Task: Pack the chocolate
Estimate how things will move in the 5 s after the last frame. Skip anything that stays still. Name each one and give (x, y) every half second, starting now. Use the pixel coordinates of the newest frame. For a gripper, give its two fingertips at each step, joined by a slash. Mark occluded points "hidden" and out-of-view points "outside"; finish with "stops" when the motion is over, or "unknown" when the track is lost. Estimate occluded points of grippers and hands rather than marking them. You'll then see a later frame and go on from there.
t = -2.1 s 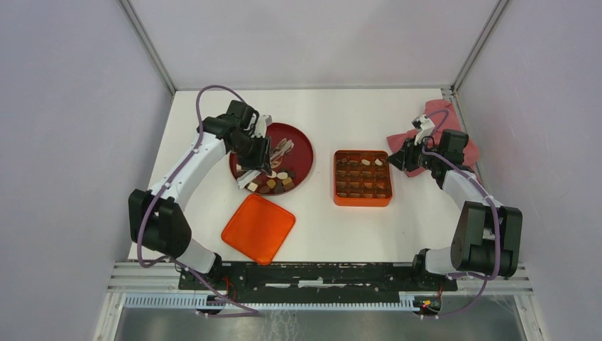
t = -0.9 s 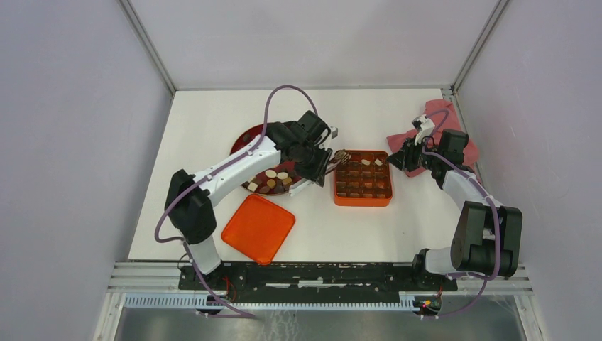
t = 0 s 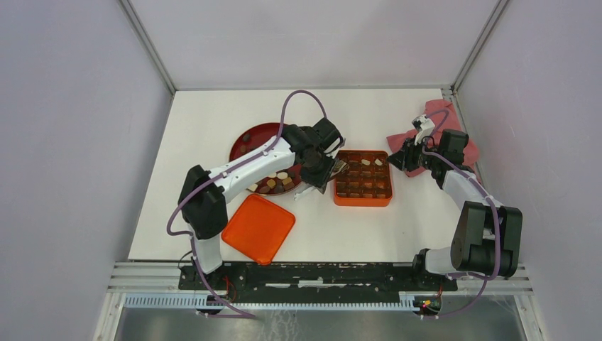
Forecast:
metal tongs with white handle: (320, 182) (319, 182) (307, 165) (266, 164) (248, 160) (250, 160) (251, 162) (252, 163) (255, 163) (260, 165) (271, 171)
dark chocolate piece: hidden hidden hidden (270, 151) (270, 151) (270, 151) (270, 151) (271, 150) (274, 148) (278, 146) (291, 147)
robot's left gripper: (317, 189)/(324, 192) (316, 187)/(324, 191) (304, 172)/(312, 174) (255, 172)/(263, 173) (247, 165)/(256, 166) (250, 165)/(259, 166) (250, 167)/(259, 168) (251, 170)/(259, 171) (255, 172)/(262, 172) (262, 174)/(269, 174) (271, 179)/(277, 177)

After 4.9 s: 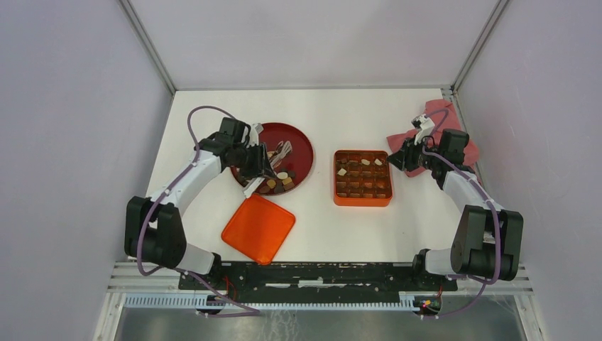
metal tongs with white handle: (266, 170) (299, 178) (323, 181) (327, 183) (330, 184) (330, 183) (331, 183) (331, 183) (325, 177) (314, 166) (254, 163)
dark chocolate piece: (285, 146) (327, 155) (351, 159) (352, 164) (353, 166) (353, 167) (354, 167) (354, 169) stops
robot's left gripper: (269, 178)/(276, 177) (297, 183)/(303, 183) (324, 189)/(330, 192) (326, 192)/(334, 196) (328, 192)/(335, 196) (328, 192)/(335, 196) (329, 191)/(336, 194) (329, 191)/(337, 195) (329, 190)/(337, 194) (316, 173)/(323, 176) (254, 169)/(262, 168)

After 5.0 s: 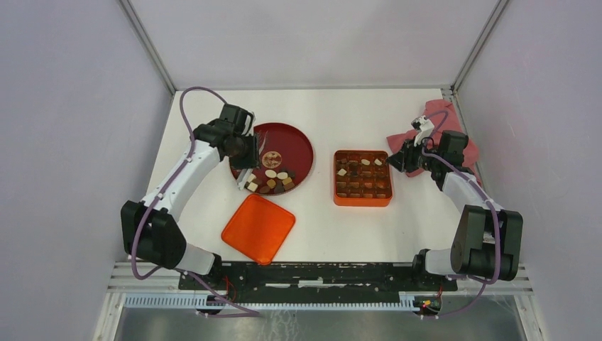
dark brown chocolate piece: hidden (254, 151) (254, 151) (254, 151) (254, 151) (254, 151) (254, 151) (258, 146) (267, 150) (276, 150) (278, 147)
robot's left gripper: (252, 169)/(261, 168) (244, 167)/(253, 166) (241, 168)/(251, 167) (240, 167)/(250, 166) (238, 166)/(247, 165) (238, 167)/(247, 167) (239, 168)/(247, 167) (244, 166)/(252, 165) (252, 178)/(260, 177) (257, 179)/(264, 178) (257, 180)/(264, 178)

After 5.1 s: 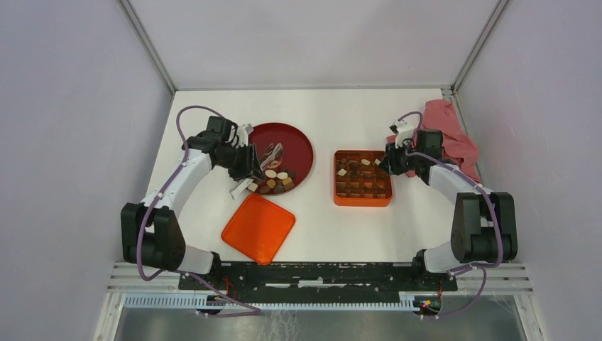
metal tongs with white handle: (256, 170) (258, 170) (260, 170) (262, 170) (262, 170) (265, 169) (279, 173) (303, 184) (322, 191) (329, 192) (330, 192)
orange compartment box: (362, 178) (362, 178) (362, 178) (362, 177) (363, 174) (359, 175) (355, 181) (354, 188) stops
white square chocolate: (341, 172) (341, 172) (341, 172) (341, 172) (341, 171) (337, 174) (334, 180) (333, 185) hidden hidden hidden
dark chocolate piece: (354, 172) (354, 172) (354, 172) (354, 172) (354, 171) (349, 172) (345, 178) (344, 184) stops
dark brown chocolate piece: (278, 147) (281, 144) (283, 144) (284, 144) (284, 145) (290, 142) (307, 145) (333, 159) (351, 170) (356, 171) (356, 173)
robot's left gripper: (258, 180)/(265, 179) (260, 178)/(266, 177) (262, 178)/(268, 177) (263, 180)/(270, 179) (263, 180)/(270, 179) (267, 179)/(273, 178) (272, 181)/(279, 181) (306, 194)/(312, 196) (326, 199)/(333, 201) stops
robot's right gripper: (379, 166)/(384, 164) (378, 163)/(383, 160) (385, 161)/(393, 159) (385, 157)/(390, 157) (385, 155)/(385, 155) (380, 150)/(380, 150) (375, 156)/(375, 156) (374, 166)/(374, 166) (369, 165)/(375, 164) (367, 163)/(377, 162) (367, 162)/(379, 160)

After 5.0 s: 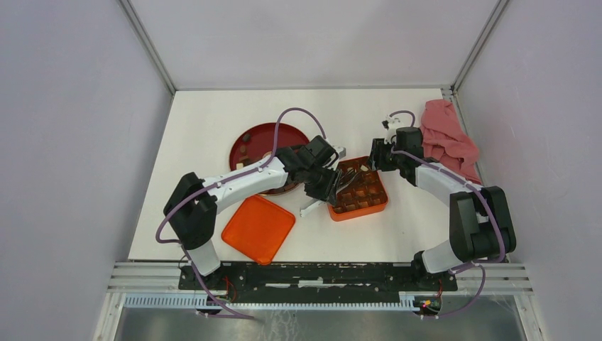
metal tongs with white handle: (330, 192) (330, 192) (326, 187) (289, 171) (257, 174) (250, 173) (245, 171) (245, 172) (246, 172) (248, 170) (251, 168)
brown chocolate piece: hidden hidden hidden hidden hidden hidden (258, 161) (258, 161) (260, 159) (265, 153) (270, 148)
robot's left gripper: (327, 201)/(335, 204) (327, 201)/(336, 204) (327, 197)/(334, 200) (281, 168)/(290, 168) (249, 182)/(258, 182) (242, 176)/(251, 177) (241, 179)/(250, 180) (241, 180)/(250, 181) (241, 181)/(249, 182) (246, 176)/(254, 177) (250, 176)/(258, 177)

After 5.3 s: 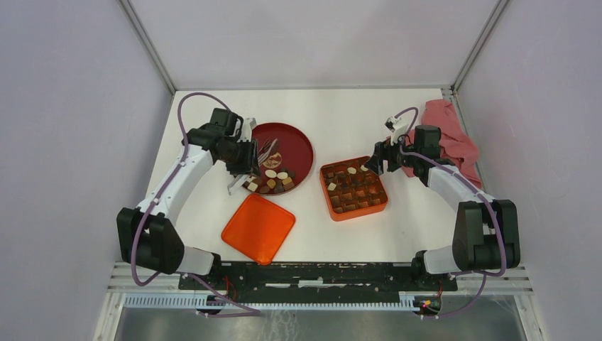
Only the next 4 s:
metal tongs with white handle: (252, 167) (257, 168) (257, 169) (259, 169) (262, 170) (266, 170) (276, 174) (310, 186) (337, 191)
brown chocolate piece: (273, 144) (277, 142) (278, 143) (281, 143) (284, 142) (289, 141) (301, 146) (342, 160) (368, 169)
robot's left gripper: (253, 175)/(260, 175) (257, 176)/(265, 175) (258, 177)/(265, 177) (259, 178)/(266, 178) (260, 176)/(267, 176) (268, 179)/(275, 178) (275, 181)/(282, 181) (311, 197)/(317, 199) (338, 197)/(345, 200)
robot's right gripper: (365, 164)/(379, 156) (370, 166)/(381, 161) (368, 162)/(372, 161) (373, 155)/(373, 155) (371, 151)/(371, 151) (364, 162)/(368, 162) (360, 158)/(376, 150) (380, 161)/(396, 156) (382, 160)/(397, 155)

